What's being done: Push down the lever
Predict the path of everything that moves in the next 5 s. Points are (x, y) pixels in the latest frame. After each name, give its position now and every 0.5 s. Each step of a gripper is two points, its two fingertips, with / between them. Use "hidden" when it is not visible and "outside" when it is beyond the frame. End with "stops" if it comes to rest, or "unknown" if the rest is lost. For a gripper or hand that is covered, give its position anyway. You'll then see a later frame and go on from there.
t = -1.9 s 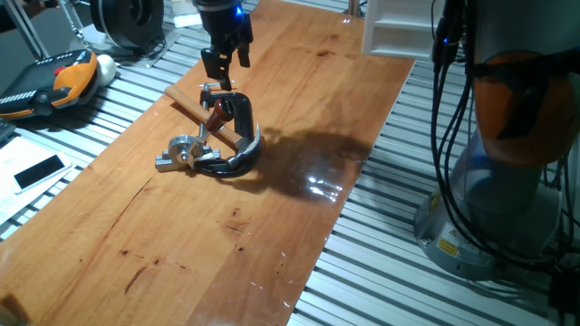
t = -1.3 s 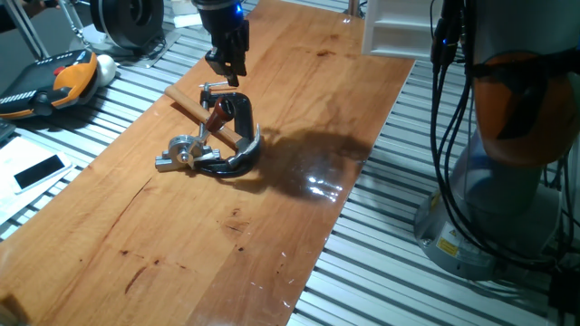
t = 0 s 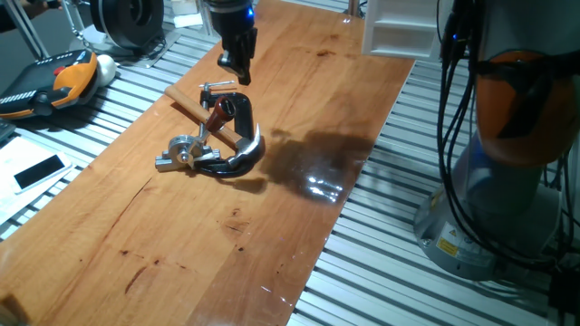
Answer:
gripper: (243, 83)/(243, 83) (248, 89)/(248, 89) (250, 92)/(250, 92) (250, 92)/(250, 92) (250, 102)/(250, 102) (251, 105)/(251, 105) (253, 105)/(253, 105) (254, 112)/(254, 112) (251, 114)/(251, 114) (248, 116)/(248, 116) (244, 118)/(244, 118)

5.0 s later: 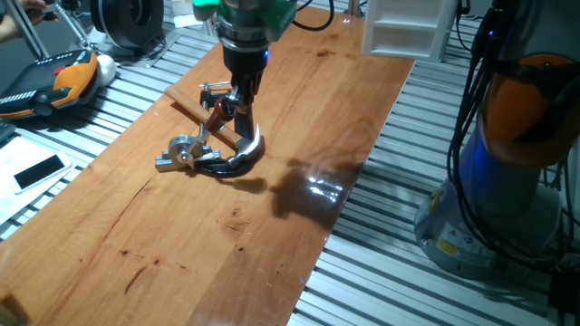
lever with red-brown handle: (213, 122) (213, 122) (212, 122) (209, 121) (207, 120) (206, 120) (205, 119) (202, 119) (198, 118) stops
gripper: (243, 118)/(243, 118) (240, 117)/(240, 117) (238, 118)/(238, 118) (235, 116)/(235, 116) (232, 116)/(232, 116) (230, 114)/(230, 114) (232, 110)/(232, 110) (226, 110)/(226, 110) (220, 112)/(220, 112) (221, 104)/(221, 104) (216, 104)/(216, 104)

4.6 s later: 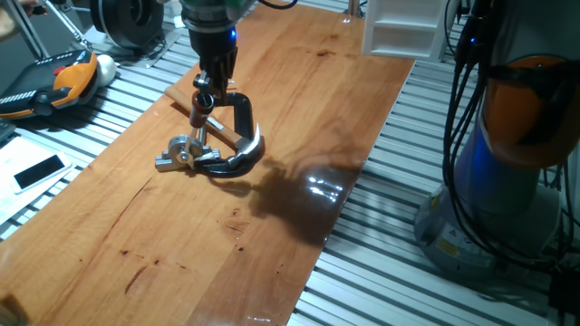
lever with red-brown handle: (198, 118) (195, 117) (192, 117) (190, 116) (188, 116) (185, 116) (184, 116) stops
gripper: (220, 103)/(220, 103) (215, 104)/(215, 104) (210, 106)/(210, 106) (206, 106)/(206, 106) (206, 98)/(206, 98) (203, 102)/(203, 102) (200, 103)/(200, 103) (200, 102)/(200, 102) (199, 102)/(199, 102) (198, 106)/(198, 106) (198, 106)/(198, 106)

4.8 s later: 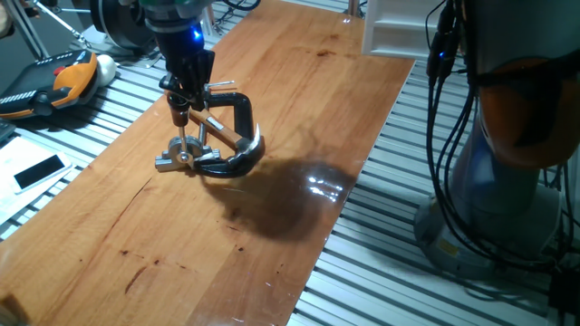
lever with red-brown handle: (180, 117) (180, 117) (180, 117) (180, 117) (180, 117) (180, 117) (180, 117) (178, 117) (173, 117) (169, 118) (169, 118)
gripper: (198, 107)/(198, 107) (198, 106)/(198, 106) (198, 107)/(198, 107) (198, 108)/(198, 108) (198, 108)/(198, 108) (198, 108)/(198, 108) (198, 107)/(198, 107) (197, 105)/(197, 105) (193, 104)/(193, 104) (182, 106)/(182, 106) (182, 104)/(182, 104)

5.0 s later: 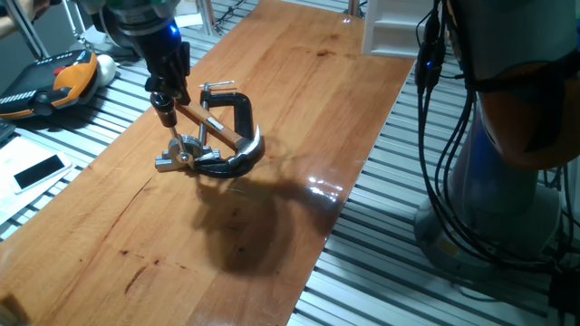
lever with red-brown handle: (169, 118) (167, 118) (163, 119) (159, 120) (154, 122) (153, 122) (150, 123) (146, 125) (143, 126) stops
gripper: (183, 102)/(183, 102) (179, 97)/(179, 97) (171, 101)/(171, 101) (162, 107)/(162, 107) (155, 113)/(155, 113) (159, 103)/(159, 103) (155, 105)/(155, 105) (147, 109)/(147, 109) (141, 113)/(141, 113) stops

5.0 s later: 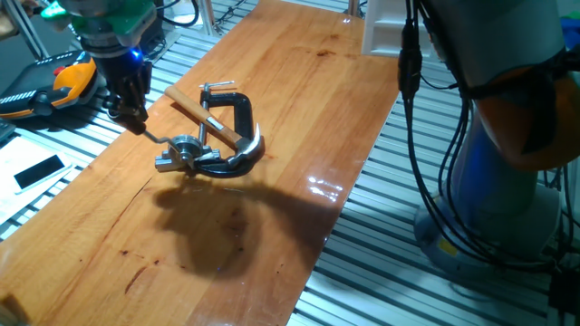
lever with red-brown handle: (140, 127) (138, 128) (136, 129) (134, 130) (132, 132) (130, 133) (128, 135) stops
gripper: (140, 116)/(140, 116) (136, 120)/(136, 120) (135, 120)/(135, 120) (134, 121)/(134, 121) (131, 126)/(131, 126) (129, 131)/(129, 131) (129, 132)/(129, 132) (129, 136)/(129, 136) (129, 136)/(129, 136) (129, 135)/(129, 135) (129, 129)/(129, 129)

